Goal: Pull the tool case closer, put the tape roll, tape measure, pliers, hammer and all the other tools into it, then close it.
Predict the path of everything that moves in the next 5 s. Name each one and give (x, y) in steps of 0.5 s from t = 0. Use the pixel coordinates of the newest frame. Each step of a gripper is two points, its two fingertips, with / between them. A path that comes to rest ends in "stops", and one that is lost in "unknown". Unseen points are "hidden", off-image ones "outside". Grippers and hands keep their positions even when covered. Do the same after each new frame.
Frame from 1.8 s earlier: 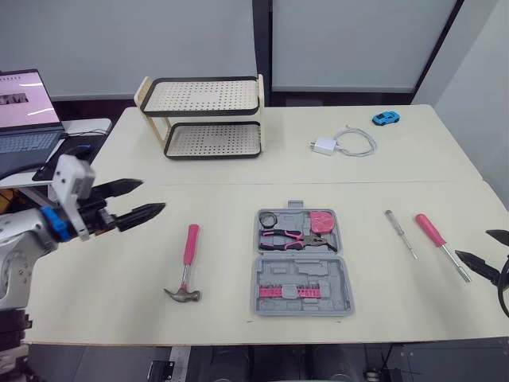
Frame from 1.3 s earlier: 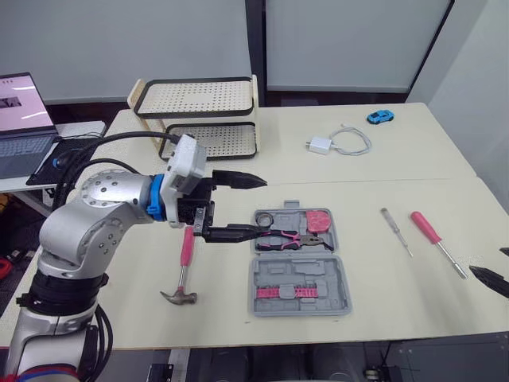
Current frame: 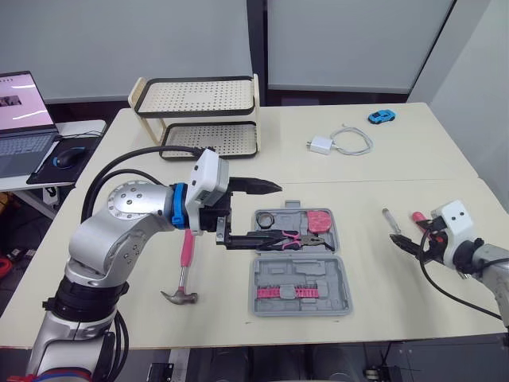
clear tester screwdriver: (396, 230) (396, 230) (396, 230) (395, 230) (384, 232) (360, 237) (336, 242) (322, 250) (307, 258) (297, 263) (292, 263)
left gripper: (282, 189)/(286, 238) (286, 190)/(292, 239) (288, 191)/(295, 240) (289, 192)/(297, 241) (282, 201)/(287, 249) (260, 216)/(262, 265) (239, 232)/(237, 281) (233, 235)/(232, 283) (228, 237)/(227, 285) (225, 240)/(223, 287) (224, 242)/(222, 289)
right gripper: (416, 222)/(390, 235) (411, 223)/(386, 235) (408, 223)/(384, 234) (403, 225)/(387, 232) (386, 229)/(380, 233) (361, 234)/(357, 239) (336, 238)/(334, 244) (324, 246)/(321, 253) (311, 254)/(309, 261) (301, 260)/(299, 266) (296, 261)/(295, 266)

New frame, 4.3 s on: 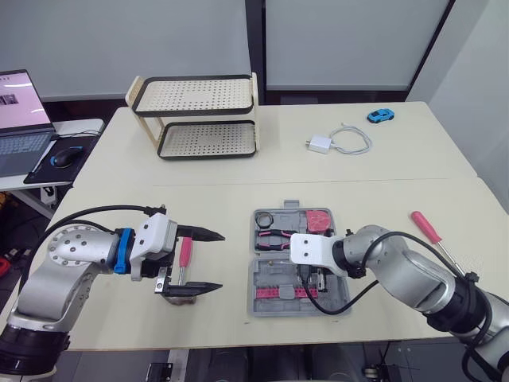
clear tester screwdriver: (299, 263) (294, 263) (290, 263) stops
left gripper: (225, 239)/(224, 286) (225, 241)/(222, 288) (224, 243)/(221, 290) (224, 245)/(221, 291) (224, 244)/(220, 291) (223, 244)/(220, 290) (223, 244)/(220, 290) (223, 244)/(220, 289) (215, 240)/(215, 284) (206, 235)/(208, 277) (134, 231)/(149, 260)
right gripper: (303, 259)/(301, 266) (298, 260)/(297, 266) (293, 261)/(292, 267) (289, 261)/(288, 267) (290, 261)/(288, 267) (290, 262)/(289, 267) (291, 260)/(289, 269) (291, 256)/(288, 273) (302, 247)/(299, 264) (317, 237)/(313, 252) (418, 216)/(407, 246)

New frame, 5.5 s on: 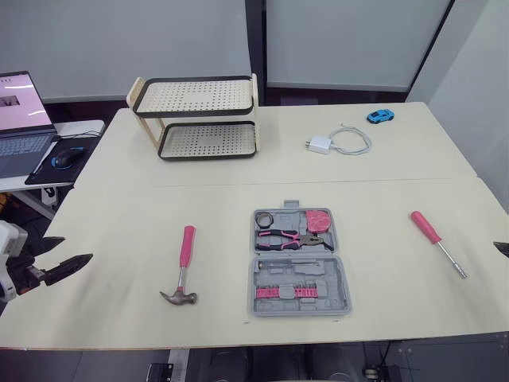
left gripper: (66, 238)/(93, 254) (69, 237)/(96, 253) (75, 244)/(103, 259) (97, 239)/(118, 261) (123, 231)/(135, 260) (149, 222)/(153, 259) (159, 235)/(153, 274) (172, 248)/(151, 286) (178, 253)/(148, 283) (184, 262)/(155, 284) (190, 271)/(162, 285)
right gripper: (507, 223)/(493, 242) (507, 222)/(490, 240) (463, 213)/(439, 236) (407, 218)/(388, 250) (352, 227)/(340, 268) (296, 236)/(292, 286) (292, 234)/(289, 283) (289, 233)/(286, 285) (286, 235)/(282, 288) stops

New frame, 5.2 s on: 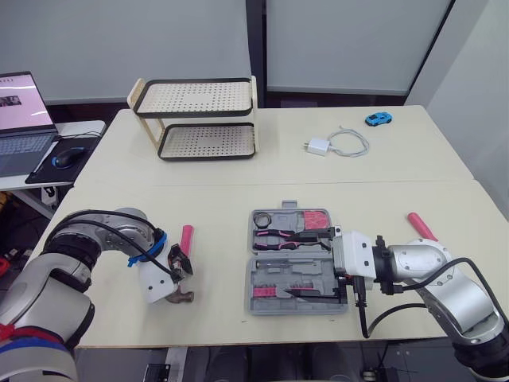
pink-handled claw hammer: (184, 268) (180, 268) (178, 258) (186, 270) (193, 274) (199, 276) (205, 277) stops
left gripper: (192, 275)/(165, 285) (184, 275)/(175, 278) (187, 261)/(183, 265) (199, 258)/(202, 263) (193, 257)/(205, 264) (181, 256)/(203, 265) (170, 256)/(201, 267) (154, 271)/(188, 285) (186, 259)/(217, 270) (205, 255)/(225, 261) (213, 256)/(220, 259)

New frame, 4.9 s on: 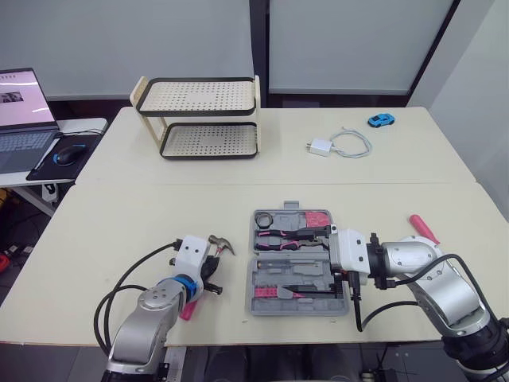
pink-handled claw hammer: (206, 276) (203, 274) (216, 274) (245, 281) (266, 278) (285, 276) (290, 275) (296, 275) stops
left gripper: (213, 255)/(220, 259) (218, 254)/(223, 259) (240, 259)/(243, 266) (269, 271)/(271, 279) (289, 272)/(290, 279) (308, 272)/(309, 279) (311, 271)/(312, 279) (314, 271)/(314, 279) (317, 260)/(320, 292) (319, 239)/(324, 274) (316, 252)/(319, 271)
right gripper: (282, 235)/(282, 286) (291, 236)/(290, 286) (304, 239)/(303, 288) (311, 242)/(310, 290) (324, 247)/(321, 294) (346, 257)/(339, 301) (347, 255)/(338, 298) (348, 254)/(337, 296) (348, 255)/(337, 296) (355, 252)/(344, 293) (357, 252)/(346, 293)

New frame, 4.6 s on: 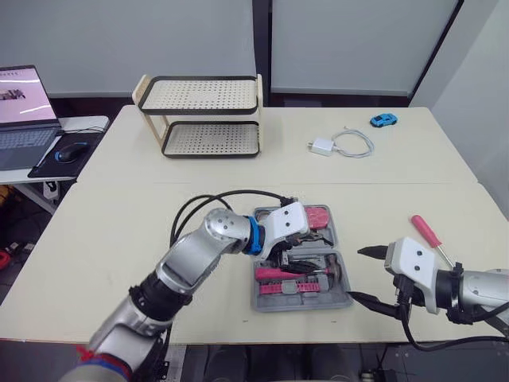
left gripper: (319, 235)/(324, 269) (315, 256)/(318, 272) (314, 270)/(315, 274) (283, 248)/(285, 264) (207, 231)/(218, 254) (98, 234)/(127, 253) (142, 216)/(168, 239) (239, 182)/(255, 219) (318, 195)/(324, 245) (321, 198)/(326, 247) (321, 199)/(327, 248)
right gripper: (356, 251)/(345, 292) (357, 252)/(346, 293) (358, 253)/(347, 294) (367, 244)/(354, 282) (418, 236)/(401, 268) (507, 238)/(490, 260) (500, 237)/(484, 258) (479, 226)/(451, 246) (443, 227)/(418, 242) (437, 229)/(415, 239) (435, 230)/(416, 238)

